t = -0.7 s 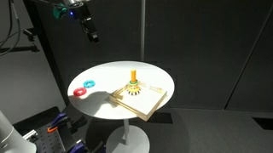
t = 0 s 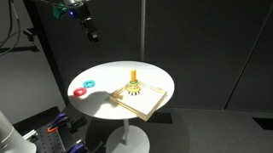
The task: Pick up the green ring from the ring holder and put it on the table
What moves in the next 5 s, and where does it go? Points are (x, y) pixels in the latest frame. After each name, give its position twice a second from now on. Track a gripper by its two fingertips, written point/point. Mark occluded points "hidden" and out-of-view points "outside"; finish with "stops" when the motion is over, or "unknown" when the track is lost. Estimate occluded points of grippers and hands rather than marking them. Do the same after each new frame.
gripper: (97, 42)/(93, 42) (97, 42)/(93, 42) (101, 41)/(97, 40) (115, 46)/(110, 42) (118, 48)/(113, 43) (120, 53)/(115, 49) (126, 65)/(120, 60) (129, 74)/(124, 69) (131, 77)/(126, 72) (135, 80)/(129, 75) (135, 82)/(130, 78)

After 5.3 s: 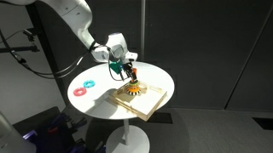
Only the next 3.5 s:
green ring: (134, 82) (134, 82) (134, 81) (134, 77) (132, 69) (127, 61) (116, 64) (111, 70)
gripper: (135, 83)/(130, 78) (136, 82)/(131, 78) (137, 82)/(132, 79) (136, 81)/(132, 78) (135, 70)/(131, 67) (131, 60)/(126, 58) (118, 65)/(114, 62) (112, 73)/(108, 70)

